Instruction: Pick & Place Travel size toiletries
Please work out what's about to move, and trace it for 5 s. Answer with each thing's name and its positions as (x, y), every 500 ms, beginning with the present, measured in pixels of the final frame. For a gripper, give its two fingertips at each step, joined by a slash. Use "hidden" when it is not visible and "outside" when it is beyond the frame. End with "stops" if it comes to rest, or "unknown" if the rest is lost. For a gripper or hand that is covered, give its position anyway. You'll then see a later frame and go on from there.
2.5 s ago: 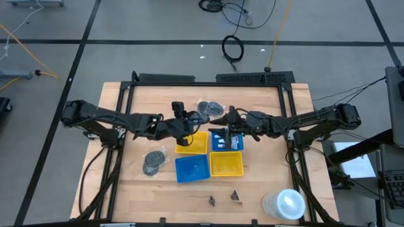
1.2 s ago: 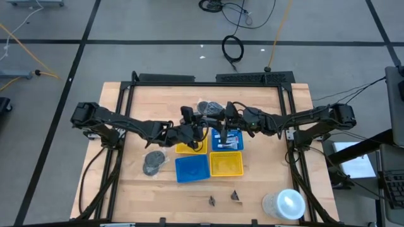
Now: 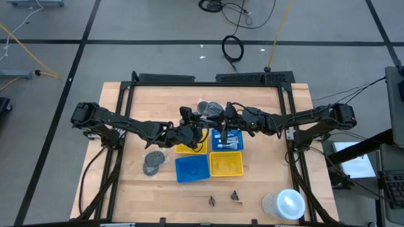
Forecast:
dark gray travel bottle: (211, 123) (211, 124) (211, 124) (205, 127) (194, 137) (191, 141) stops
robot's left gripper: (202, 113)/(204, 123) (203, 115)/(205, 123) (203, 114)/(204, 122) (201, 120)/(202, 128) (190, 131)/(190, 139) (188, 136)/(188, 144) (187, 131)/(188, 142) (191, 122)/(192, 130) (194, 109)/(196, 117) stops
robot's right gripper: (206, 124)/(207, 121) (207, 128)/(207, 127) (207, 130)/(208, 124) stops

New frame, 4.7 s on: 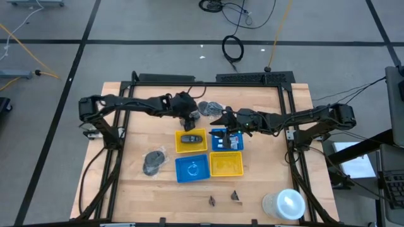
dark gray travel bottle: (191, 118) (191, 118) (191, 118) (191, 118) (190, 121) (188, 124) (187, 130) hidden hidden hidden (192, 136)
robot's left gripper: (194, 110)/(197, 119) (193, 111)/(196, 120) (193, 114)/(195, 122) (194, 116)/(195, 123) (194, 110)/(195, 117) (191, 111)/(192, 119) (192, 127)/(192, 136) (196, 135)/(196, 144) (196, 136)/(196, 145) (195, 134)/(195, 144) (193, 127)/(194, 138)

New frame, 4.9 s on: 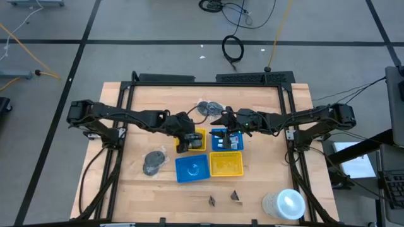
plastic-wrapped gray disc: (215, 109) (215, 109) (215, 109) (215, 109) (215, 109) (215, 109) (215, 109) (214, 107) (212, 105) (209, 111) (207, 118)
robot's left gripper: (194, 131)/(194, 141) (191, 121)/(193, 131) (192, 121)/(194, 131) (193, 120)/(196, 131) (194, 120)/(196, 130) (194, 120)/(196, 130) (194, 120)/(196, 131) (194, 120)/(196, 131) (194, 120)/(196, 131) (196, 119)/(198, 130) (197, 114)/(198, 125)
robot's right gripper: (209, 132)/(210, 124) (213, 118)/(216, 112) (210, 117)/(213, 110) (210, 116)/(213, 109) (212, 115)/(215, 108) (215, 116)/(218, 110) (216, 117)/(219, 111) (217, 114)/(217, 114) (216, 112)/(216, 112) (212, 117)/(212, 117) (215, 130)/(215, 130)

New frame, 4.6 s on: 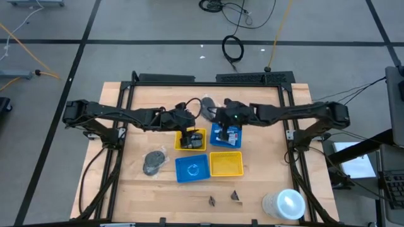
plastic-wrapped gray disc: (208, 112) (206, 120) (204, 127) (200, 133) (195, 139) (191, 148) (192, 160) (192, 166) (193, 168) stops
robot's left gripper: (197, 118)/(199, 129) (198, 114)/(198, 125) (204, 122)/(203, 133) (203, 128)/(203, 129) (199, 130)/(199, 131) (191, 149)/(190, 149) (189, 161)/(189, 161) (190, 167)/(190, 167) (192, 166)/(192, 168) (191, 161)/(193, 168) (178, 148)/(182, 156)
robot's right gripper: (211, 121)/(211, 120) (214, 132)/(214, 132) (210, 135)/(210, 135) (210, 134)/(210, 134) (210, 134)/(210, 130) stops

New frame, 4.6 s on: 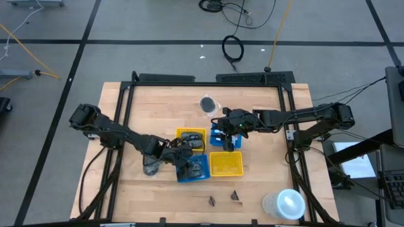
plastic-wrapped gray disc: (155, 158) hidden hidden hidden hidden hidden (153, 160) (160, 159) (168, 158) (176, 157) (187, 161)
robot's left gripper: (191, 158)/(193, 166) (173, 147)/(177, 155) (160, 149)/(163, 158) (159, 154)/(162, 162) (157, 155)/(161, 164) (156, 156)/(158, 161) (160, 154)/(160, 154) (160, 147)/(160, 147) (168, 147)/(168, 147) (177, 156)/(177, 156) (185, 161)/(185, 161)

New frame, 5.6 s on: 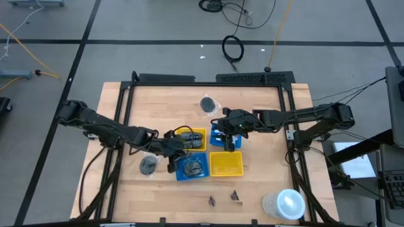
plastic-wrapped gray disc: (148, 166) (148, 166) (148, 166) (148, 166) (148, 166) (148, 166) (148, 166) (148, 166) (149, 166) (152, 160) (163, 157)
robot's left gripper: (186, 155)/(186, 155) (186, 156)/(186, 156) (186, 154)/(187, 159) (174, 157)/(175, 163) (150, 150)/(154, 155) (139, 154)/(144, 158) (138, 155)/(146, 161) (143, 160)/(149, 166) (146, 162)/(147, 164) (151, 158)/(151, 158) (167, 155)/(167, 155)

